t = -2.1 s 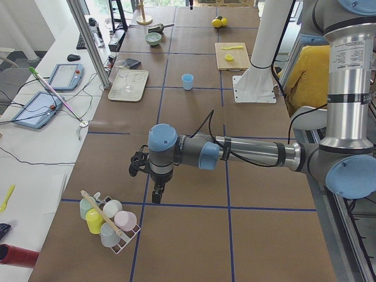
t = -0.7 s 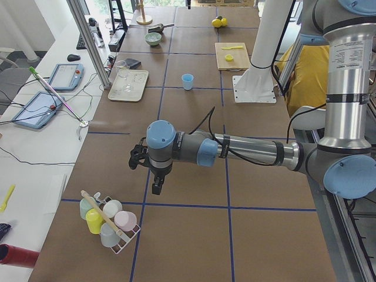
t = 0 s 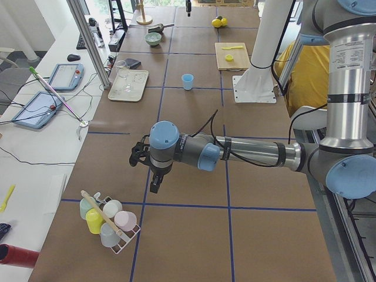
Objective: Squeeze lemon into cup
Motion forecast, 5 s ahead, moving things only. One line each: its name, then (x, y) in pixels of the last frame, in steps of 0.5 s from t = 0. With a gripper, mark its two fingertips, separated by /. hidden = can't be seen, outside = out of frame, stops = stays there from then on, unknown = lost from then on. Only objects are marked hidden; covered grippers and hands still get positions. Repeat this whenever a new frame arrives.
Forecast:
robot's left gripper: (156, 189)/(163, 169) (156, 181)/(164, 162) (154, 176)/(164, 158) stops
robot's right gripper: (190, 21)/(189, 17) (199, 32)/(197, 27) (214, 47)/(212, 41) (228, 57)/(226, 51) (231, 61)/(229, 55) (231, 64)/(229, 57) (230, 64)/(228, 57) (229, 63)/(228, 58) (228, 63)/(227, 58) (226, 61)/(226, 57) (225, 59)/(225, 56)

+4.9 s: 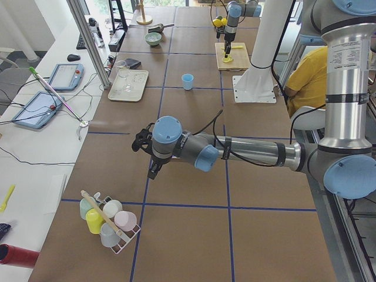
yellow lemon slice: (227, 56) (218, 55) (209, 55) (196, 64) (189, 70) (189, 73) hidden hidden hidden hidden hidden
robot's left gripper: (154, 175)/(164, 157) (154, 174)/(164, 157) (154, 175)/(164, 157) (155, 175)/(165, 158) (155, 175)/(165, 157) (155, 174)/(165, 157) (154, 174)/(165, 157) (155, 168)/(161, 150) (167, 159)/(168, 144) (177, 160)/(178, 146) (179, 162)/(180, 149)
robot's right gripper: (226, 60)/(225, 56) (222, 58)/(221, 54) (210, 62)/(210, 58) (193, 68)/(195, 65) (185, 76)/(188, 72) (186, 78)/(189, 74) (186, 79)/(190, 74) (186, 77)/(190, 72) (186, 62)/(189, 57) (187, 56)/(189, 51) (188, 56)/(190, 50)

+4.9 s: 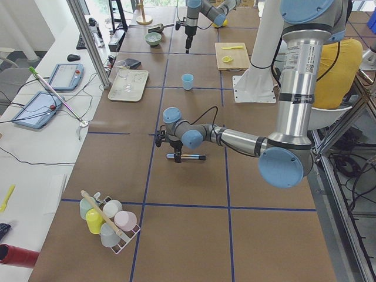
steel muddler with black tip: (186, 157) (185, 150) (185, 143) (183, 128) (181, 89) (180, 63) (181, 62) (182, 62) (182, 64) (182, 69) (183, 70)
robot's left gripper: (179, 162)/(180, 149) (178, 162)/(180, 153) (178, 154)/(179, 150) (173, 119)/(174, 115) (174, 76)/(177, 73) (175, 58)/(178, 55) (173, 58)/(176, 56) (175, 58)/(177, 56) (177, 61)/(180, 59) (178, 66)/(180, 64) (179, 68)/(181, 65)
robot's right gripper: (188, 56)/(190, 50) (188, 55)/(190, 50) (188, 55)/(190, 50) (188, 55)/(190, 50) (188, 54)/(190, 49) (185, 48)/(187, 42) stops

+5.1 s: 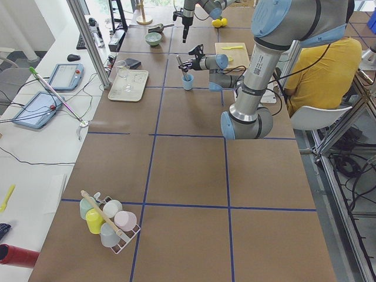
steel muddler with black tip: (183, 70) (182, 64) (180, 57) (177, 55) (171, 68) (166, 102) (169, 125) (175, 145) (179, 159) (179, 162) (179, 164)
robot's left gripper: (179, 68)/(181, 66) (179, 67)/(182, 65) (178, 53)/(180, 52) (172, 48)/(175, 47) (164, 69)/(167, 66) (157, 98)/(161, 96) (162, 134)/(165, 130) (172, 158)/(173, 154) (170, 162)/(171, 158) (171, 166)/(172, 162) (171, 168)/(172, 164)

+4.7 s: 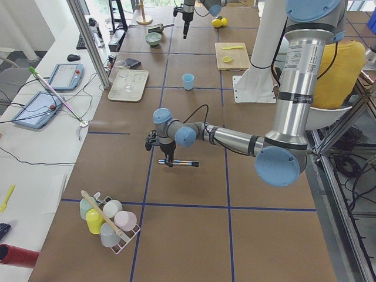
robot's left gripper: (171, 167)/(172, 163) (171, 168)/(172, 164) (171, 171)/(172, 163) (168, 165)/(171, 152) (157, 161)/(163, 145) (155, 179)/(163, 161) (165, 192)/(172, 172) (170, 189)/(176, 169) (172, 190)/(178, 170) (168, 192)/(174, 172) (167, 197)/(172, 176)
robot's right gripper: (186, 41)/(187, 35) (186, 41)/(187, 35) (186, 41)/(187, 35) (185, 40)/(187, 34) (184, 30)/(184, 25) (183, 17)/(182, 12) (186, 7)/(185, 3) (189, 7)/(187, 3) stops

